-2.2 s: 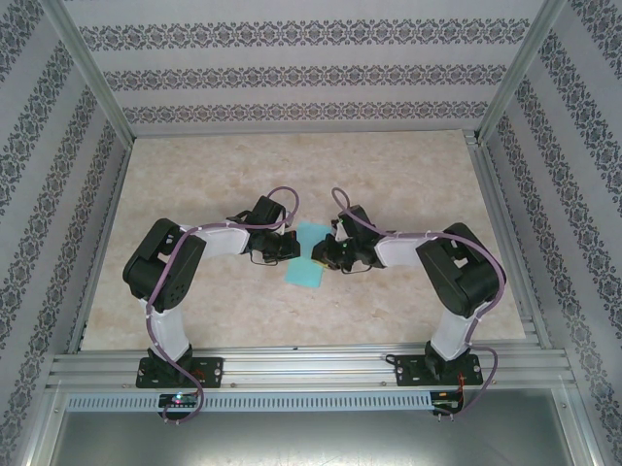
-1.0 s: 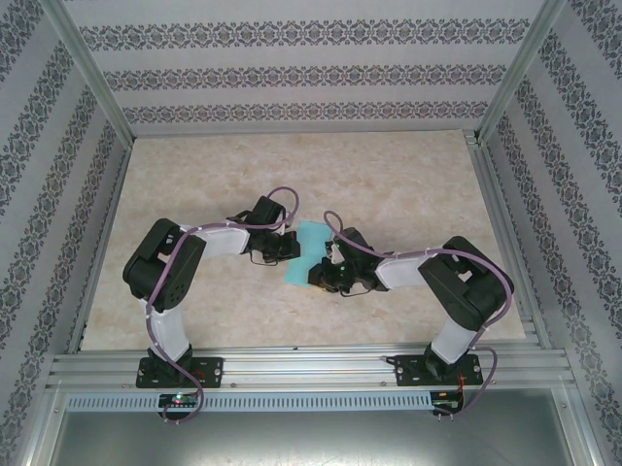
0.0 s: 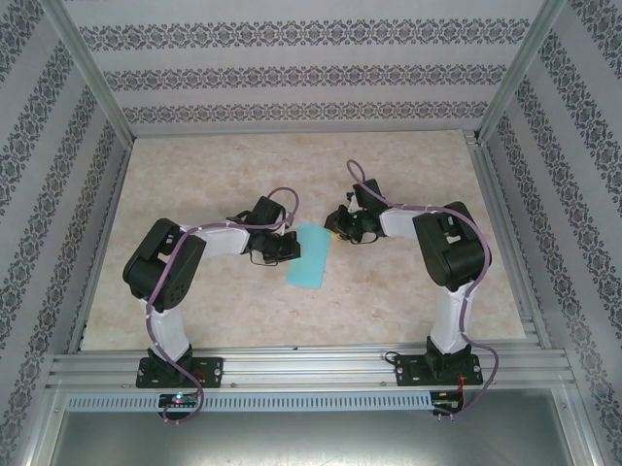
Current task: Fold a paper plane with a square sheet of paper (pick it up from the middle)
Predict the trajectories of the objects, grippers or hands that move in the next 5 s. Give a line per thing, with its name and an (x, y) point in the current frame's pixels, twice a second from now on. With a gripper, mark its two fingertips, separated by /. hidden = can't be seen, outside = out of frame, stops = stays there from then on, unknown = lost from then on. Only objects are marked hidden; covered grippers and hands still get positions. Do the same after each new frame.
robot's left gripper: (299, 256)/(300, 256) (294, 267)/(299, 265) (281, 259)/(292, 253) (283, 262)/(295, 256) (286, 257)/(297, 250) (290, 255)/(301, 249) (290, 255)/(301, 249) (291, 255)/(303, 248) (297, 254)/(305, 249) (301, 254)/(301, 253) (303, 246)/(304, 246)
robot's right gripper: (325, 228)/(328, 230) (326, 226)/(331, 229) (319, 258)/(329, 261) (320, 263)/(329, 267) (321, 267)/(329, 269) (322, 265)/(330, 267) (319, 264)/(327, 267) (319, 264)/(326, 267) (319, 264)/(326, 267) (319, 263)/(330, 267) (300, 277)/(319, 269)

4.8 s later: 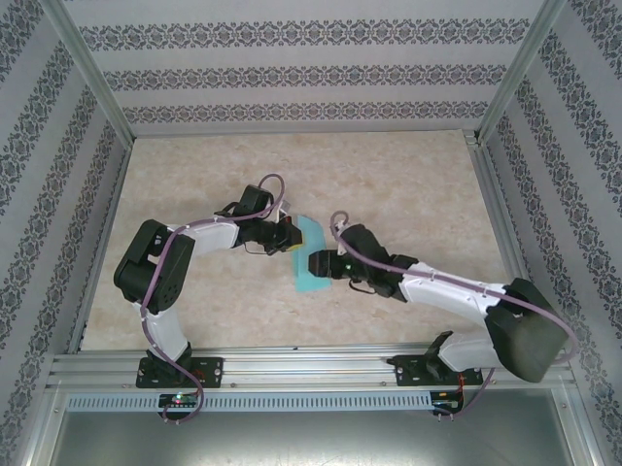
robot's left gripper: (304, 244)/(305, 244) (303, 246)/(304, 246) (303, 246)/(304, 246) (292, 250)/(304, 243) (293, 270)/(300, 268) (300, 284)/(303, 283) (291, 282)/(293, 282) stops
robot's right gripper: (311, 261)/(328, 261) (288, 282)/(308, 268) (301, 280)/(311, 272) (311, 273)/(312, 273) (322, 269)/(323, 269) stops

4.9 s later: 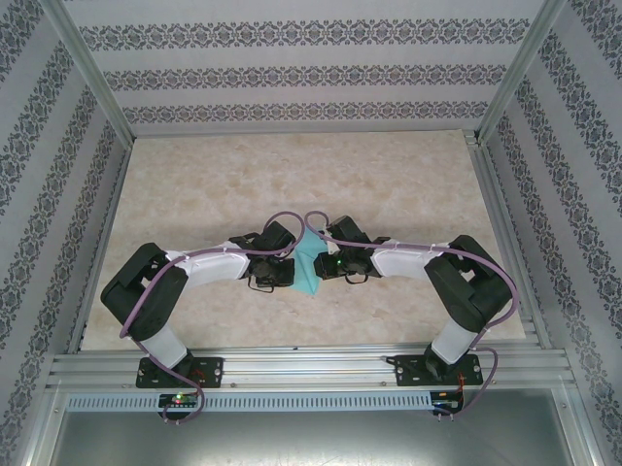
robot's left gripper: (287, 281)/(290, 281) (287, 281)/(289, 281) (287, 282)/(289, 281) (287, 282)/(289, 282) (287, 282)/(289, 282) (286, 282)/(290, 281) (283, 259)/(287, 258) (301, 255)/(304, 253) stops
robot's right gripper: (318, 269)/(320, 268) (318, 269)/(320, 269) (317, 269)/(320, 268) (317, 269)/(320, 268) (318, 268)/(320, 268) (318, 268)/(320, 268) (317, 267)/(319, 267) (315, 266)/(318, 266) (315, 266)/(317, 265) (312, 265)/(318, 264) (315, 256)/(320, 257)

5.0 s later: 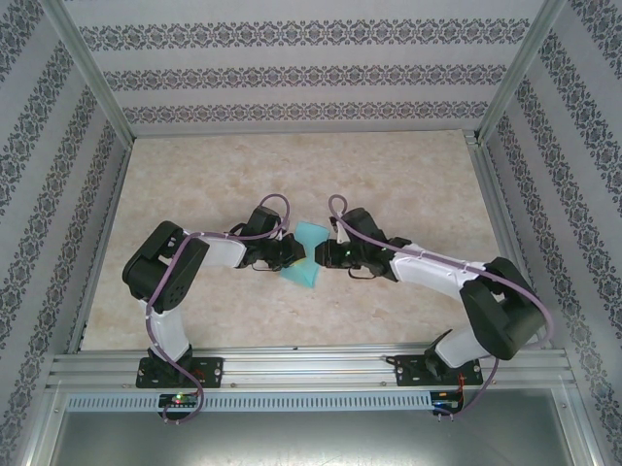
robot's left gripper: (304, 258)/(306, 257) (304, 258)/(306, 257) (304, 258)/(306, 257) (304, 258)/(306, 257) (304, 258)/(306, 257) (304, 258)/(306, 257) (304, 258)/(306, 257) (304, 259)/(308, 256) (303, 261)/(306, 259) (294, 254)/(297, 252) (279, 243)/(283, 241)
robot's right gripper: (316, 256)/(321, 256) (297, 275)/(300, 275) (301, 277)/(304, 278) (302, 282)/(305, 283) (308, 288)/(312, 289) (311, 283)/(314, 284) (302, 283)/(304, 283) stops

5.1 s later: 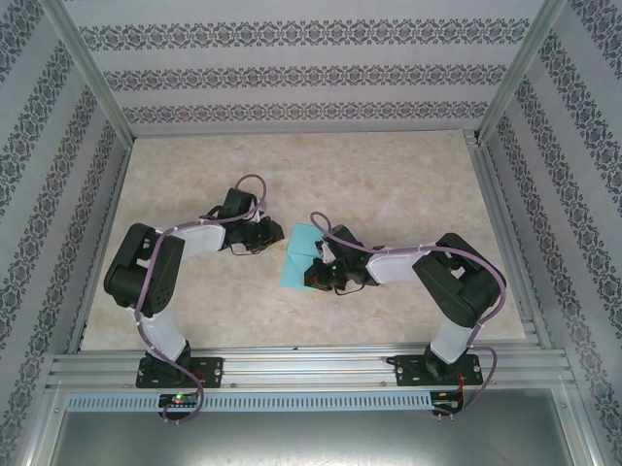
robot's left gripper: (280, 240)/(284, 238) (301, 259)/(304, 258) (300, 260)/(303, 259) (299, 259)/(302, 258) (299, 259)/(301, 258) (299, 259)/(301, 258) (299, 259)/(302, 258) (290, 252)/(293, 251) (281, 239)/(286, 237) (295, 248)/(300, 246) (295, 250)/(300, 248)
robot's right gripper: (306, 284)/(306, 284) (307, 284)/(308, 284) (299, 270)/(300, 271) (299, 274)/(300, 275) (308, 285)/(310, 286) (317, 293)/(319, 294) (306, 280)/(307, 281) (306, 282)/(306, 282) (304, 279)/(308, 280) (318, 264)/(328, 269) (316, 267)/(325, 272)

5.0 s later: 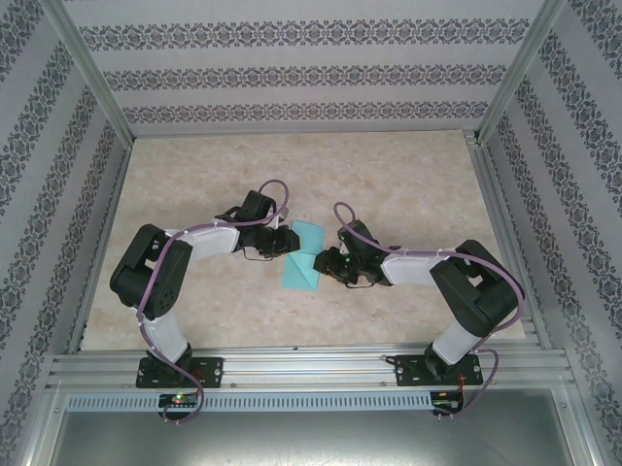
turquoise folded paper: (304, 255) (304, 255) (303, 257) (303, 257) (303, 257) (303, 257) (302, 256) (307, 252) (316, 248) (318, 253) (321, 257)
robot's left gripper: (295, 250)/(300, 248) (293, 243)/(299, 242) (298, 259)/(303, 258) (296, 260)/(301, 260) (296, 260)/(301, 260) (296, 260)/(301, 259) (295, 254)/(301, 253) (283, 248)/(289, 247) (253, 242)/(263, 239) (229, 245)/(247, 240) (202, 250)/(223, 242)
robot's right gripper: (316, 267)/(325, 272) (315, 267)/(323, 271) (316, 267)/(324, 271) (314, 264)/(322, 269) (311, 262)/(318, 267) (310, 261)/(316, 265) (307, 262)/(311, 265) (310, 264)/(311, 265) (334, 242)/(335, 242) (357, 235)/(358, 235) (332, 245)/(335, 244)

